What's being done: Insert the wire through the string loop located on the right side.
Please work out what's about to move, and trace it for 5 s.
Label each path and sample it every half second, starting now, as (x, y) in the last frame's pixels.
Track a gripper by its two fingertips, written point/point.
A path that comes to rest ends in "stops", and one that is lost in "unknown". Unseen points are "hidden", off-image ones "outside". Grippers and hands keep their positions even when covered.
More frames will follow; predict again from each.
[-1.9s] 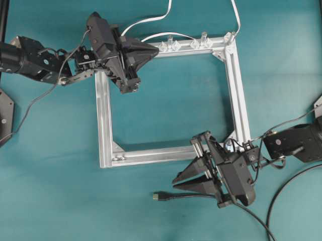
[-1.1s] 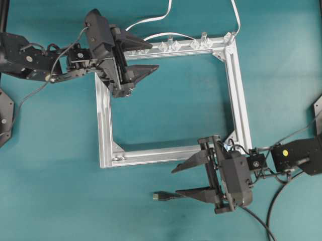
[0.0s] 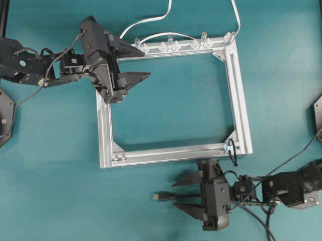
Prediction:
black USB cable: (242, 207) (242, 207) (242, 207) (242, 207) (242, 207) (243, 206) (245, 203) (248, 203) (256, 202) (272, 201) (282, 199)
robot's left gripper: (143, 50)/(151, 78) (143, 55)/(150, 82) (143, 56)/(151, 84) (143, 56)/(151, 84) (143, 56)/(151, 84) (143, 57)/(151, 84) (143, 57)/(151, 84) (144, 59)/(151, 86) (144, 59)/(150, 87) (143, 60)/(150, 87) (142, 63)/(149, 91)
robot's right gripper: (173, 208)/(172, 184) (176, 210)/(175, 187) (176, 209)/(175, 186) (174, 198)/(174, 194) (174, 198)/(174, 194) (175, 197)/(175, 193) (174, 194)/(174, 190) (176, 194)/(175, 190) (186, 197)/(185, 192) (213, 199)/(212, 195) (238, 199)/(237, 195)

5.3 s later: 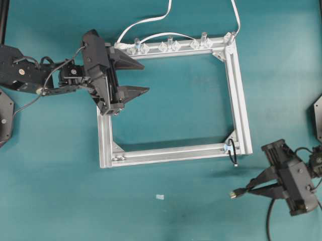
black USB cable: (282, 197) (281, 189) (282, 186) (287, 181) (290, 179) stops
robot's left gripper: (143, 64)/(149, 91) (143, 66)/(149, 93) (144, 65)/(150, 93) (145, 69)/(151, 96) (146, 69)/(151, 96) (146, 69)/(151, 96) (146, 69)/(152, 96) (147, 68)/(152, 96) (147, 69)/(152, 97) stops
robot's right gripper: (248, 191)/(247, 187) (265, 180)/(263, 176) (268, 178)/(266, 174) (261, 160)/(260, 156) (260, 149)/(259, 145) (260, 148)/(259, 144) (260, 147)/(259, 143) (260, 147)/(259, 143) (260, 147)/(259, 143) (253, 148)/(253, 145) (241, 151)/(241, 147)

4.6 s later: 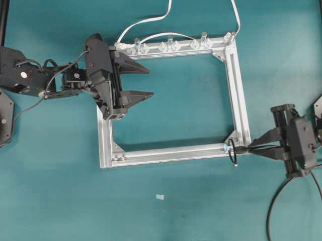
robot's left gripper: (148, 69)/(153, 97) (149, 71)/(154, 99) (149, 73)/(154, 102) (154, 100)/(154, 130) (154, 123)/(153, 153) (169, 128)/(170, 158) (199, 134)/(201, 163) (221, 132)/(224, 161) (224, 133)/(228, 162) (225, 139)/(228, 159) (225, 145)/(227, 155)
robot's right gripper: (251, 149)/(250, 145) (239, 151)/(239, 147) (235, 150)/(235, 146) (235, 150)/(235, 146) (235, 150)/(235, 146) (235, 150)/(235, 146) (234, 149)/(234, 145) (234, 148)/(233, 144) stops

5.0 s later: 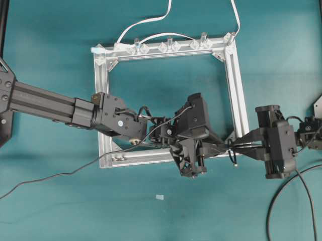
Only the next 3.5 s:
black USB cable: (288, 180) (287, 180) (286, 179) (277, 175) (251, 172) (237, 168) (231, 165) (227, 163)
robot's left gripper: (225, 145)/(227, 155) (224, 147)/(225, 157) (222, 148)/(223, 159) (196, 144)/(197, 155) (155, 139)/(156, 150) (112, 143)/(113, 154) (88, 151)/(89, 161) (83, 153)/(84, 163)
robot's right gripper: (232, 146)/(232, 143) (232, 149)/(232, 145) (237, 155)/(235, 133) stops

